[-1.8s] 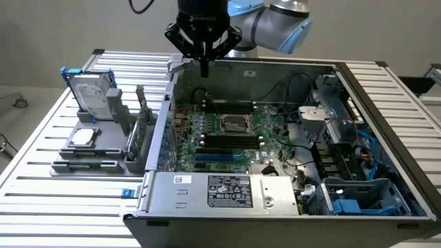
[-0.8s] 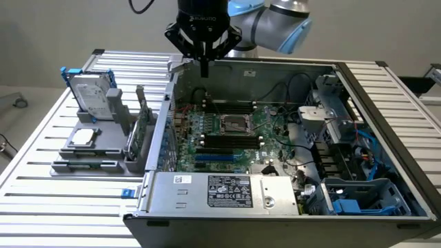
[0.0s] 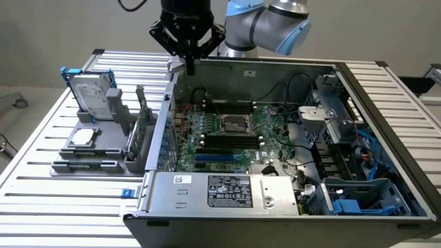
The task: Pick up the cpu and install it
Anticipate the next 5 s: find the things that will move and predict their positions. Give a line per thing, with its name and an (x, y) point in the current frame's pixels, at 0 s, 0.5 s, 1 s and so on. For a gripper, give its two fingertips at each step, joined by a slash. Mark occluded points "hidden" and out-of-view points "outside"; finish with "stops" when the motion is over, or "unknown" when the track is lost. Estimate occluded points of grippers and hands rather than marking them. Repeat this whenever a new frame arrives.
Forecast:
gripper: (192, 73)/(192, 73) (181, 72)/(181, 72) (170, 71)/(170, 71) (159, 70)/(159, 70) (148, 69)/(148, 69) (137, 68)/(137, 68) (126, 67)/(126, 67) (115, 66)/(115, 66) (104, 65)/(104, 65) (94, 65)/(93, 65) (83, 65)/(83, 65)

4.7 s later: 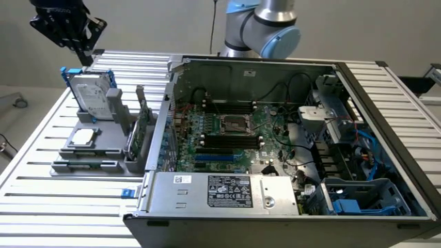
gripper: (89, 65)/(89, 65) (79, 66)/(78, 66) (71, 68)/(70, 68) (64, 70)/(64, 70) (64, 70)/(64, 70) (64, 70)/(64, 70) (65, 70)/(64, 70) (69, 71)/(59, 70) (75, 72)/(54, 70) (77, 76)/(53, 74) (76, 80)/(52, 78)

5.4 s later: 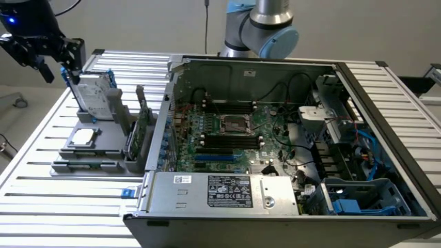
gripper: (76, 83)/(52, 81) (77, 87)/(52, 86) (76, 92)/(52, 91) (75, 97)/(50, 96) (75, 98)/(50, 98) (74, 100)/(48, 100) (73, 103)/(47, 103) (73, 105)/(48, 105) (76, 107)/(51, 108) (79, 110)/(54, 111) (83, 113)/(59, 114)

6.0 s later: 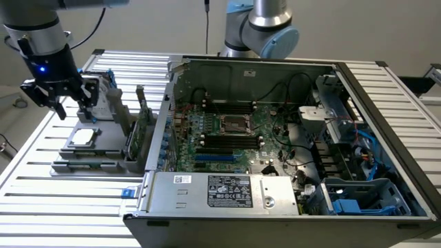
gripper: (88, 118)/(65, 119) (90, 120)/(68, 120) (92, 120)/(70, 121) (88, 122)/(66, 122) (87, 125)/(66, 125) (87, 126)/(66, 126) (87, 128)/(65, 128) (86, 131)/(64, 131) (85, 134)/(63, 134) (89, 135)/(66, 136) (90, 135)/(68, 135)

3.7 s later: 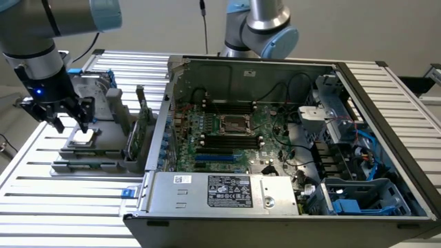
gripper: (85, 132)/(63, 132) (86, 135)/(64, 135) (90, 135)/(68, 136) (91, 135)/(68, 135) (94, 133)/(67, 133) (96, 133)/(69, 134) (95, 135)/(69, 135) stops

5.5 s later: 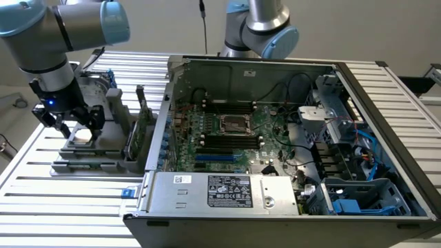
silver square CPU: (83, 136) (83, 136) (83, 136) (83, 136) (83, 136) (83, 136) (83, 136) (81, 133) (79, 130) (78, 126) (76, 122)
gripper: (96, 138)/(70, 137) (96, 138)/(70, 138) (96, 138)/(70, 138) (96, 138)/(71, 138) (97, 138)/(71, 137) (95, 139)/(73, 138) (93, 139)/(75, 138) (93, 138)/(75, 138) (92, 136)/(74, 135) (89, 131)/(71, 130) (86, 125)/(67, 124)

